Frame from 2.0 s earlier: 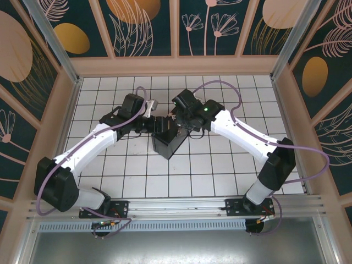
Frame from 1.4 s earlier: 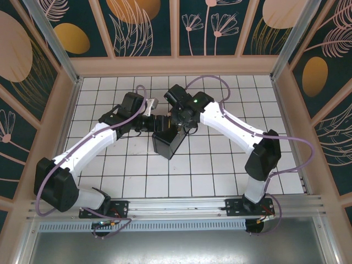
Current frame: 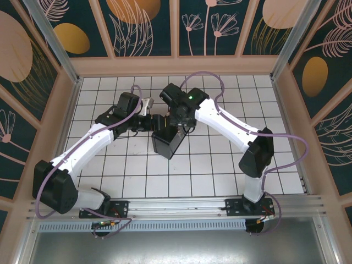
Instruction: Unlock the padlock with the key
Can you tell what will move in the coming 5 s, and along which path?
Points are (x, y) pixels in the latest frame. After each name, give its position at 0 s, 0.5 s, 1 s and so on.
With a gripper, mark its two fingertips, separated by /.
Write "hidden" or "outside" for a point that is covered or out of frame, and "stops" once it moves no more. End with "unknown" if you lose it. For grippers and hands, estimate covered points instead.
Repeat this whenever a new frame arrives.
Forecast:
Starry Night tin box: (177, 127) (177, 127) (177, 127) (176, 126) (175, 123) (175, 119) stops
silver keys on a ring: (181, 129) (182, 129) (182, 129) (182, 128) (180, 123) (181, 118) (179, 115) (175, 113) stops
robot's left gripper: (155, 124)/(165, 123) (155, 126)/(165, 125) (155, 128)/(164, 127) (156, 129)/(164, 128) (157, 130)/(165, 129) (157, 130)/(165, 129) (158, 131)/(165, 130) (156, 123)/(165, 122) (153, 112)/(164, 111) stops
robot's right gripper: (176, 121)/(187, 122) (177, 118)/(188, 119) (178, 122)/(186, 122) (178, 122)/(184, 123) (175, 115)/(181, 116) (179, 114)/(185, 115) (177, 107)/(182, 109) (179, 101)/(185, 103) (181, 103)/(190, 105) (186, 100)/(191, 100) (183, 98)/(189, 98)

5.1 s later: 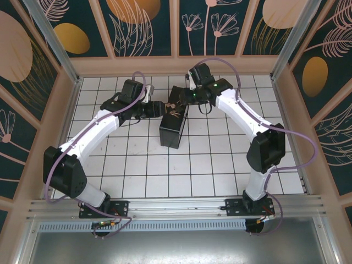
Starry Night tin box: (175, 116) (175, 116) (175, 116) (175, 116) (175, 116) (165, 115) (166, 114) (169, 114) (169, 114) (168, 111) (167, 107)
small black padlock: (178, 108) (180, 106) (190, 127) (189, 144) stops
silver keys on a ring: (175, 113) (177, 110) (190, 130) (197, 150) stops
robot's left gripper: (153, 111)/(164, 109) (153, 111)/(164, 109) (153, 110)/(164, 108) (160, 110)/(172, 110) (164, 106)/(176, 106) (168, 104)/(179, 103) (158, 102)/(169, 100) (152, 103)/(163, 102) (165, 113)/(179, 117) (161, 109)/(171, 113) (155, 104)/(167, 107)
robot's right gripper: (183, 99)/(189, 99) (186, 101)/(189, 101) (196, 108)/(196, 108) (198, 118)/(203, 120) (189, 128)/(191, 128) (173, 127)/(174, 128) (182, 128)/(184, 129) (185, 133)/(189, 135) stops

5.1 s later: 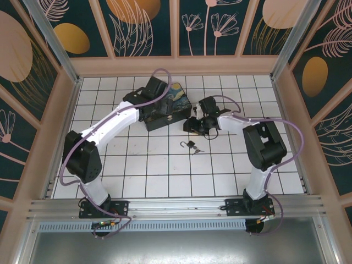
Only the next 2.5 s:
Starry Night tin box: (167, 106) (167, 106) (168, 108) (171, 111) stops
robot's left gripper: (153, 103)/(167, 105) (131, 110)/(144, 104) (143, 105)/(155, 100) (146, 107)/(159, 103) (104, 109)/(123, 104) (91, 127)/(110, 122)
robot's right gripper: (185, 130)/(191, 132) (190, 93)/(199, 96) (185, 101)/(192, 103) (190, 115)/(200, 117) (237, 107)/(253, 112) (242, 122)/(259, 127)

